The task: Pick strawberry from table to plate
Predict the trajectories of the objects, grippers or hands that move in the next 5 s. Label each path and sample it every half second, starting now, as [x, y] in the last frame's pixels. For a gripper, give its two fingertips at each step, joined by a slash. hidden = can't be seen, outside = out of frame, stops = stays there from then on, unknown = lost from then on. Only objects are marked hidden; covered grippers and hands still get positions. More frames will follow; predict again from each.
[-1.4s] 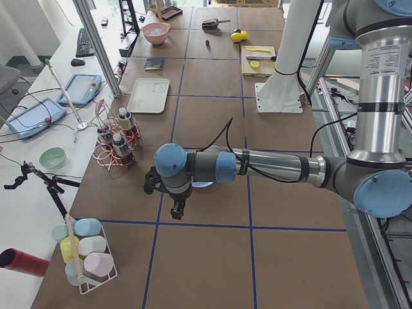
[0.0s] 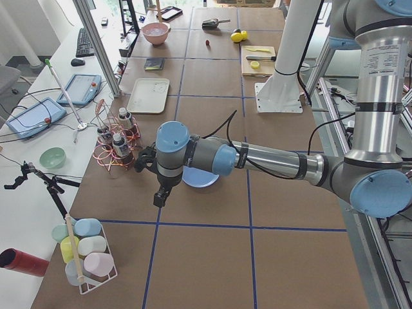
blue plate: [200, 171] [200, 171] [200, 171] [200, 171] [200, 169] [200, 167] [200, 162] [200, 160] stops
robot's left gripper: [162, 204]/[174, 184] [142, 173]/[159, 157] [159, 172]/[173, 156] [182, 189]/[188, 174] [198, 191]/[201, 179] [200, 184]/[201, 178] [196, 151]/[196, 151] [191, 142]/[192, 139] [193, 178]/[199, 166] [194, 183]/[198, 173] [195, 175]/[195, 174]

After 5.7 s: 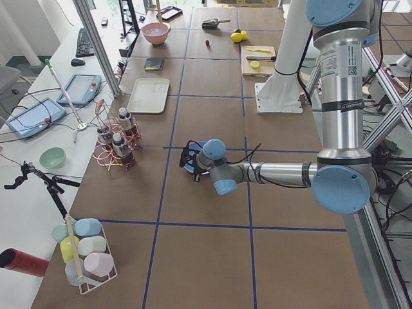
blue plate: [201, 158] [200, 157] [199, 145] [202, 127] [205, 107] [208, 95] stops
robot's left gripper: [194, 175]/[195, 172] [193, 175]/[194, 172] [193, 164]/[193, 163] [191, 131]/[191, 131] [201, 106]/[201, 106] [206, 107]/[206, 104] [188, 107]/[193, 96] [152, 154]/[164, 140] [165, 210]/[175, 189] [176, 224]/[185, 202] [176, 222]/[186, 201]
robot's right gripper: [203, 6]/[200, 2] [203, 6]/[200, 2] [203, 6]/[200, 2] [203, 6]/[200, 2] [203, 6]/[199, 2] [202, 6]/[199, 1] [201, 9]/[197, 5] [202, 20]/[199, 15] [208, 28]/[206, 22] [211, 40]/[209, 33] [211, 44]/[209, 38]

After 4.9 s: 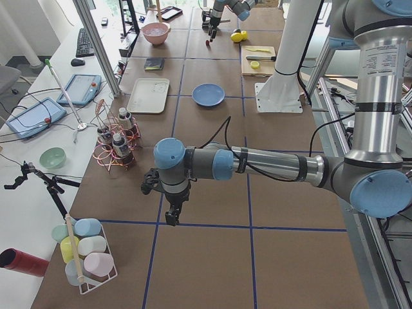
red strawberry: [207, 43] [207, 43] [207, 43] [207, 43] [207, 43] [207, 42] [208, 54] [210, 68] [211, 82] [210, 86] [208, 91]
robot's right gripper: [211, 44]/[210, 38] [210, 46]/[208, 39] [208, 46]/[207, 40] [207, 47]/[206, 41] [206, 47]/[205, 42] [205, 46]/[205, 44] [201, 48]/[201, 46] [205, 65]/[205, 63] [209, 85]/[209, 82] [207, 94]/[207, 91] [205, 95]/[205, 93]

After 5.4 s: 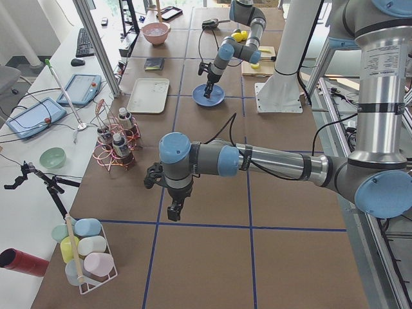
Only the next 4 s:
robot's left gripper: [177, 218]/[187, 197] [178, 219]/[188, 198] [184, 221]/[193, 199] [195, 218]/[203, 195] stops
robot's right gripper: [204, 97]/[205, 93] [199, 88]/[200, 79] [185, 57]/[184, 49] [184, 29]/[181, 22] [201, 12]/[199, 6] [209, 9]/[209, 3] stops

